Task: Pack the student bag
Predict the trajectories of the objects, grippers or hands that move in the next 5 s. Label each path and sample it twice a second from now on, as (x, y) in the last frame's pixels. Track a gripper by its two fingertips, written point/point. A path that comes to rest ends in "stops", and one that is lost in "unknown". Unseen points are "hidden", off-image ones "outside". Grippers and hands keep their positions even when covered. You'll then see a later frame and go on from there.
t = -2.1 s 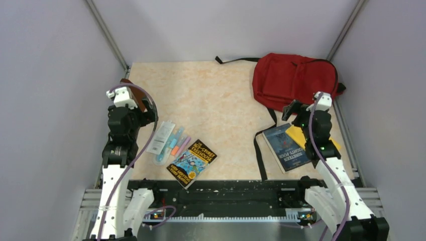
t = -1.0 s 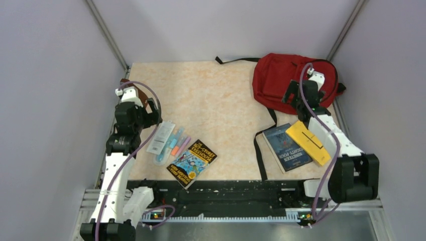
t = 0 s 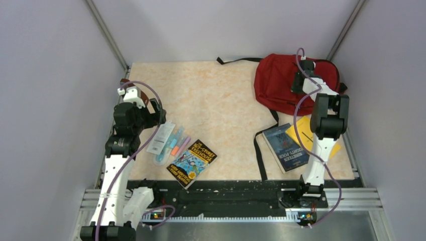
red backpack: (296, 84) (273, 94) (250, 103) (236, 110) (225, 116) (223, 116) (223, 116) (223, 116) (223, 116) (223, 116) (222, 108)
robot's left gripper: (145, 115)/(164, 110) (146, 115)/(164, 111) (146, 115)/(165, 111) (146, 115)/(164, 111) (146, 115)/(164, 111) (151, 115)/(168, 111) (178, 139)/(189, 132) (187, 138)/(196, 130) (191, 138)/(197, 132) (194, 135)/(194, 135) (193, 122)/(193, 122)
robot's right gripper: (295, 92)/(295, 92) (292, 80)/(292, 80) (251, 96)/(251, 96) (214, 98)/(227, 101) (236, 102)/(256, 104) (244, 121)/(262, 120) (218, 137)/(231, 135) (211, 142)/(222, 142) (210, 143)/(218, 144) (217, 143)/(217, 143) (221, 141)/(221, 141)

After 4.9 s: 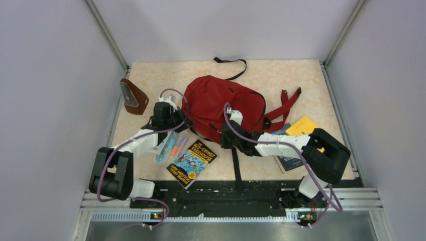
red backpack: (223, 110) (219, 102) (215, 97) (214, 97) (214, 97) (214, 97) (214, 97) (211, 98) (208, 99) (206, 101) (207, 106)
robot's left gripper: (194, 123)/(194, 123) (189, 111)/(189, 111) (181, 105)/(189, 102) (186, 122)/(195, 117) (194, 129)/(203, 123) (196, 126)/(202, 122) (200, 124)/(200, 124) (199, 124)/(199, 124) (191, 123)/(191, 123) (180, 119)/(186, 117) (204, 121)/(213, 126)
robot's right gripper: (221, 141)/(221, 141) (232, 143)/(232, 143) (236, 144)/(239, 143) (221, 138)/(231, 134) (207, 129)/(216, 125) (212, 125)/(219, 122) (214, 123)/(214, 123) (216, 122)/(216, 122) (226, 126)/(226, 126) (236, 131)/(236, 131) (237, 130)/(237, 130)

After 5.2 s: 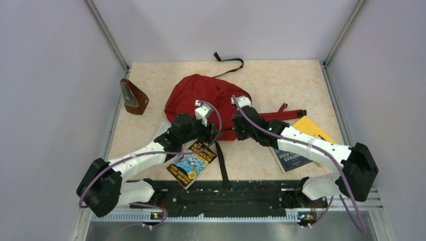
red backpack: (207, 107) (207, 107) (207, 108) (206, 109) (203, 109) (203, 110) (203, 111) (204, 112) (206, 114) (221, 120) (214, 127)
robot's left gripper: (214, 127)/(222, 133) (226, 128)/(233, 135) (225, 124)/(232, 131) (230, 130)/(230, 130) (222, 132)/(222, 132) (212, 136)/(214, 138) (214, 123)/(225, 131) (233, 119)/(244, 125) (241, 124)/(241, 124) (242, 119)/(242, 119) (225, 136)/(225, 136)
robot's right gripper: (237, 131)/(237, 131) (237, 131)/(237, 131) (236, 131)/(236, 131) (237, 130)/(237, 130) (241, 123)/(241, 123) (253, 111)/(253, 111) (248, 112)/(248, 112) (249, 113)/(249, 113) (250, 113)/(250, 113) (258, 102)/(258, 102) (253, 112)/(253, 112)

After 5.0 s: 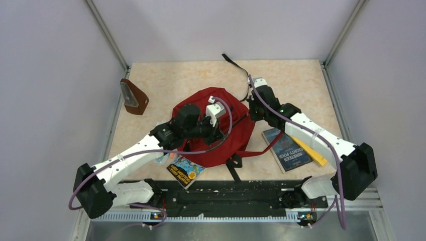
red backpack: (213, 127) (212, 128) (210, 129) (210, 129) (210, 130) (208, 135) (208, 140) stops
robot's left gripper: (225, 137)/(225, 137) (220, 144)/(221, 146) (227, 133)/(238, 143) (234, 124)/(247, 132) (238, 132)/(238, 132) (225, 134)/(225, 134) (216, 134)/(216, 134) (216, 114)/(216, 114) (205, 99)/(219, 108) (188, 117)/(206, 124) (179, 130)/(197, 132)
robot's right gripper: (252, 112)/(252, 112) (246, 119)/(246, 119) (250, 123)/(250, 123) (249, 122)/(249, 122) (252, 120)/(252, 120) (245, 112)/(245, 112) (248, 109)/(250, 109) (250, 118)/(264, 117) (249, 132)/(263, 131) (238, 141)/(251, 140) (234, 150)/(247, 149)

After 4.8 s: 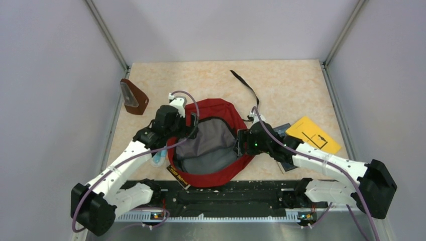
red backpack: (209, 144) (209, 143) (213, 133) (218, 118) stops
robot's left gripper: (180, 126)/(198, 129) (189, 137)/(191, 137) (196, 114)/(196, 114) (200, 98)/(200, 98) (200, 103)/(200, 103) stops
robot's right gripper: (234, 149)/(248, 147) (240, 151)/(242, 151) (248, 131)/(248, 131) (256, 98)/(256, 98) (249, 109)/(266, 107) (214, 168)/(224, 153) (203, 178)/(205, 160) (197, 183)/(195, 166) (190, 181)/(187, 167) (184, 179)/(183, 176) (190, 173)/(190, 170)

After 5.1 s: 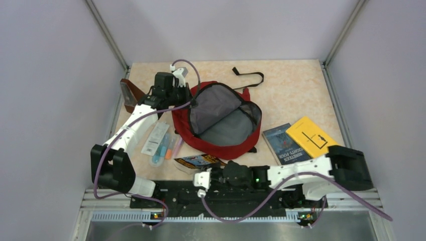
colourful Treehouse paperback book: (200, 162) (215, 133) (229, 126) (227, 134) (221, 127) (218, 123) (219, 123) stops
robot's right gripper: (196, 169)/(196, 167) (215, 137)/(216, 134) (220, 130)/(221, 128) (216, 139)/(217, 137) (207, 132)/(206, 130) (205, 127)/(205, 125) (209, 131)/(211, 122) (216, 140)/(222, 130) (226, 127)/(237, 125) (225, 132)/(237, 133) (223, 127)/(235, 128)

